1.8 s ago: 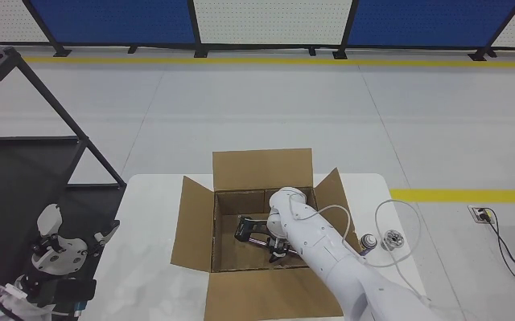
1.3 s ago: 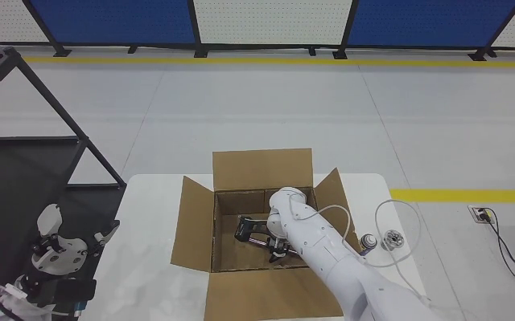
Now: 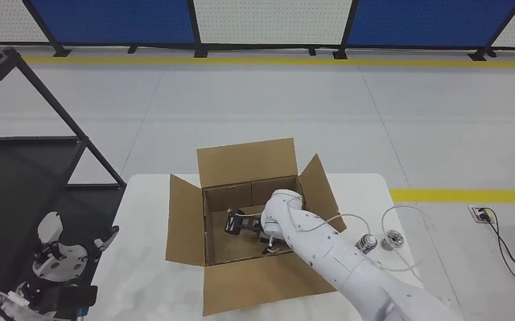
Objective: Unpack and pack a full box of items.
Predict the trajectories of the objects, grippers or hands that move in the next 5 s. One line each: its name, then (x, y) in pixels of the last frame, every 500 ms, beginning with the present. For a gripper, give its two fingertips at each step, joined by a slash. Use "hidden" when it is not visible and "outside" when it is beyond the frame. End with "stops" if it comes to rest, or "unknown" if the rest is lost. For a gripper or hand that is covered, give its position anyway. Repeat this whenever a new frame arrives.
metal rod with black band: (270, 231) (268, 223) (274, 221) (277, 223) (289, 230) (323, 247) (352, 262) (361, 270) (369, 287) stops
robot's right gripper: (261, 232)/(261, 231) (265, 223)/(266, 222) (272, 221)/(272, 219) (279, 224)/(279, 222) (282, 231)/(282, 229) (329, 249)/(330, 247) (357, 265)/(358, 264) (362, 273)/(363, 272) (372, 293)/(373, 292) stops

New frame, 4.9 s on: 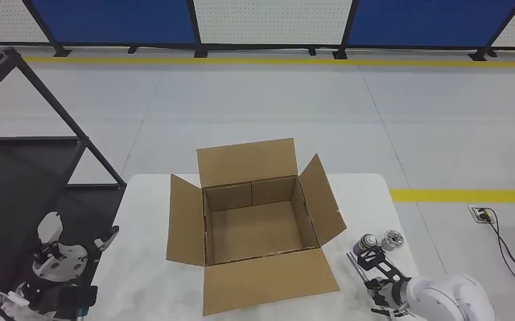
robot's right gripper: (371, 291)/(372, 291) (371, 290)/(373, 288) (363, 294)/(379, 285) (364, 286)/(400, 262) (349, 267)/(384, 231) (344, 251)/(378, 220) (321, 221)/(354, 204) (321, 213)/(354, 202) (325, 201)/(331, 201) (332, 208)/(332, 208) (343, 220)/(343, 220)

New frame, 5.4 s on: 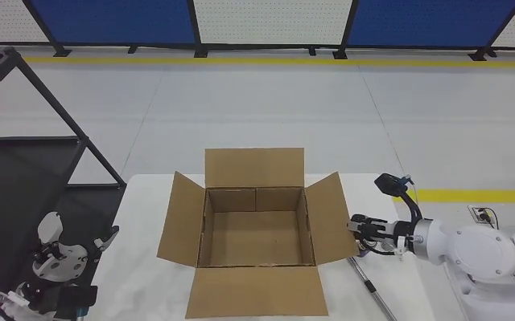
metal rod with black band: (370, 287) (370, 287) (370, 287) (370, 287) (370, 287) (370, 287) (370, 287) (371, 286) (371, 286) (371, 286) (387, 284)
robot's right gripper: (347, 224)/(347, 224) (352, 234)/(386, 230) (375, 274)/(412, 269) (362, 288)/(402, 270) (358, 293)/(397, 267) (358, 293)/(397, 268) (364, 292)/(391, 272) (367, 292)/(381, 279) (363, 291)/(376, 279) (366, 291)/(374, 283) (371, 283)/(372, 282)

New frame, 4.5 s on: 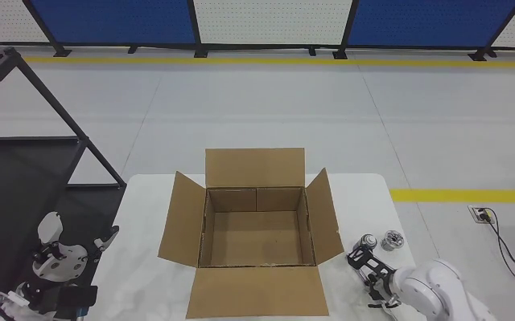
metal rod with black band: (371, 286) (387, 284) (403, 282) (415, 277) (414, 272) (418, 233) (345, 215) (299, 208) (281, 206) (257, 209) (249, 217)
robot's right gripper: (366, 291)/(374, 283) (371, 283)/(372, 282) (396, 277)/(398, 276) (410, 275)/(412, 274) (410, 269)/(411, 268) (414, 236)/(416, 234) (339, 200)/(340, 198) (287, 205)/(288, 203) (286, 206)/(286, 204) (258, 211)/(258, 209) (250, 221)/(250, 219)

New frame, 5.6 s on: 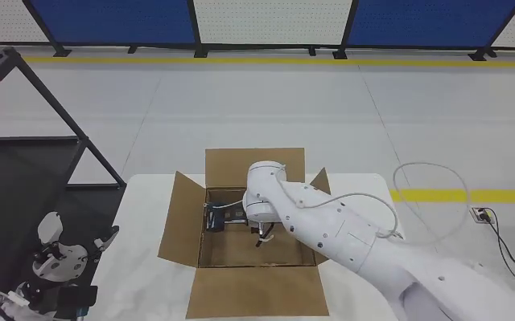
metal rod with black band: (249, 219) (257, 222) (260, 224) stops
robot's right gripper: (251, 222)/(251, 221) (258, 224)/(258, 222) (260, 227)/(260, 223) (257, 236)/(259, 210) (254, 212)/(258, 188) (251, 206)/(255, 180) (248, 221)/(253, 181) (279, 234)/(305, 190) (327, 246)/(375, 207) (345, 243)/(387, 215) (354, 244)/(398, 219)

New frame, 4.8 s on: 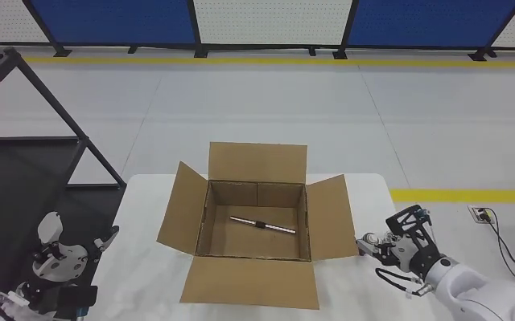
small blue spray can: (367, 244) (367, 244) (367, 244) (367, 244) (367, 244) (363, 239) (342, 218) (320, 197) (291, 196) (263, 200) (239, 212)
robot's right gripper: (354, 244)/(399, 219) (359, 236)/(404, 216) (363, 248)/(403, 229) (355, 251)/(392, 233) (353, 247)/(388, 231) (362, 240)/(372, 235) (383, 209)/(396, 203) (332, 195)/(345, 183) (279, 200)/(291, 187) (261, 205)/(272, 190) (229, 221)/(235, 207)

